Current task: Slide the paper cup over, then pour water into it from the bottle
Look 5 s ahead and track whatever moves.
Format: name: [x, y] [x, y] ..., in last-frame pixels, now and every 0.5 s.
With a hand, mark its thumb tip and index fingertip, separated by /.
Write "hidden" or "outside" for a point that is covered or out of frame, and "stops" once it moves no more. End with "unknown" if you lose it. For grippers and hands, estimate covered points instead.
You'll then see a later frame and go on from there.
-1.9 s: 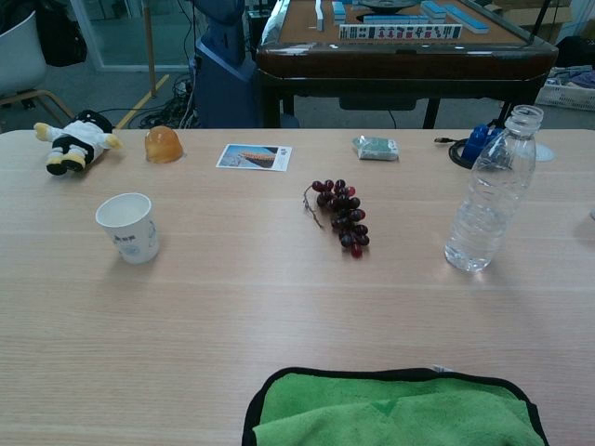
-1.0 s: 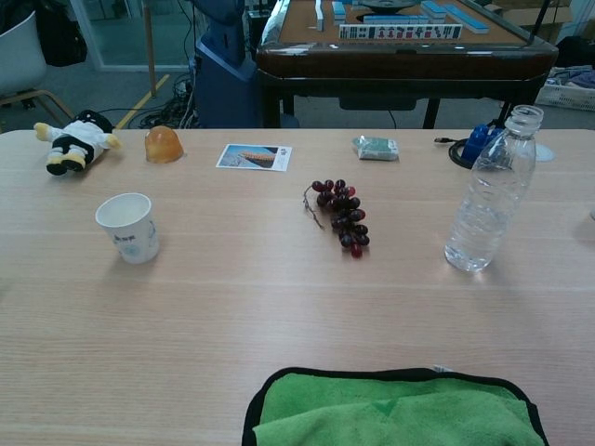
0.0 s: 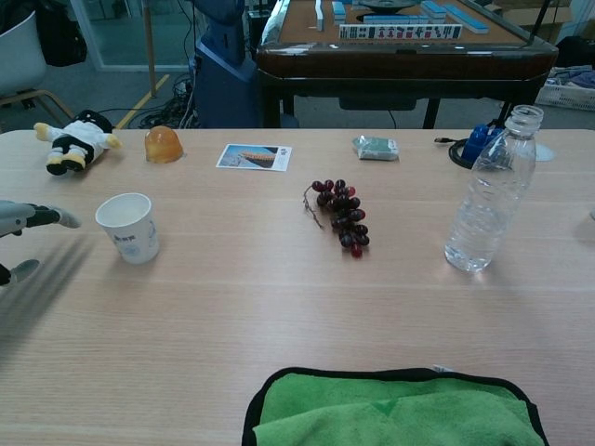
white paper cup: [129, 228] [130, 227] [166, 225] [203, 229] [240, 234] [280, 243] [314, 252] [343, 260] [351, 263] stops
left robot hand: [38, 262]/[80, 225] [73, 259]/[112, 220] [110, 258]/[149, 220] [147, 268]/[186, 231] [184, 273]/[222, 234] [219, 282]/[257, 243] [253, 290]/[289, 252] [278, 296]/[316, 256] [274, 294]/[313, 253] [167, 256]/[206, 209] [71, 207]/[104, 169]

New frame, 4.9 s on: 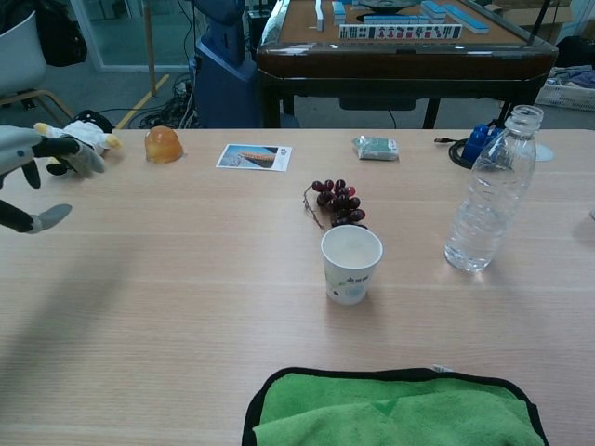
clear plastic water bottle: [493, 192] [493, 192] [493, 192] [493, 192] [493, 192] [493, 192] [493, 192] [488, 194] [483, 193] [474, 189] [446, 185]
right robot hand: outside outside outside [590, 224]/[568, 150] [536, 230]/[516, 162] [518, 227]/[497, 160] [489, 237]/[474, 168] [477, 237]/[464, 169] [467, 236]/[459, 169] [455, 235]/[450, 169] [436, 232]/[427, 169]

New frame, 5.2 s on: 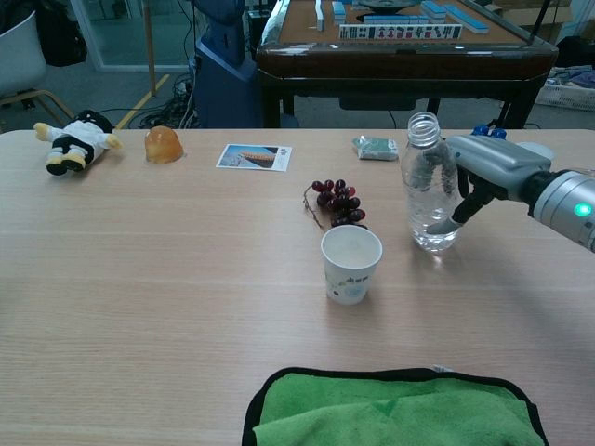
clear plastic water bottle: [430, 184] [412, 181] [424, 185] [429, 198] [424, 204] [418, 205] [423, 201] [424, 199] [425, 200] [420, 202] [419, 196]
right robot hand: [427, 230]/[416, 169] [420, 223]/[399, 165] [441, 218]/[409, 167] [452, 226]/[412, 181] [452, 226]/[407, 187] [450, 222]/[400, 189] [461, 210]/[408, 184] [465, 204]/[410, 181] [467, 200]/[410, 180] [464, 200]/[407, 182] [466, 194]/[408, 177]

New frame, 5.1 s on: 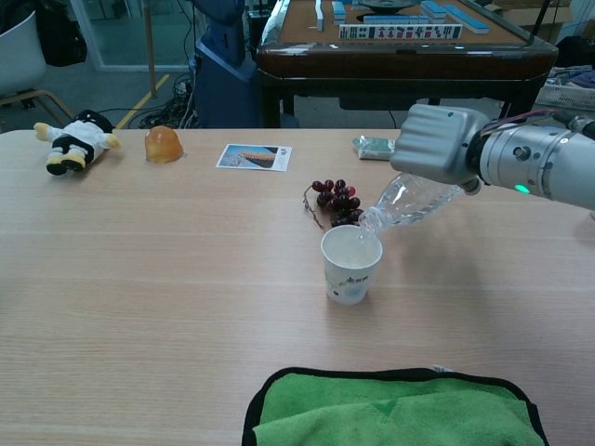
clear plastic water bottle: [419, 195] [418, 192] [418, 194] [421, 198] [433, 189] [455, 180] [465, 180] [467, 185] [464, 192] [466, 194] [459, 190]
right robot hand: [466, 193]/[408, 177] [467, 190]/[408, 174] [466, 196]/[409, 177] [454, 220]/[412, 185] [455, 223]/[423, 176] [464, 223]/[442, 172] [461, 229]/[448, 175] [452, 235]/[447, 180] [443, 239]/[444, 186] [444, 242]/[444, 185] [475, 235]/[461, 164]

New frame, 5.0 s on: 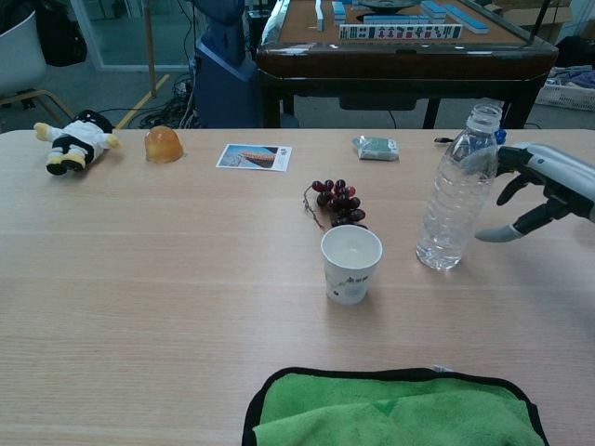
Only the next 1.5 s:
right robot hand: [475, 235]/[461, 164] [557, 232]/[526, 150] outside outside

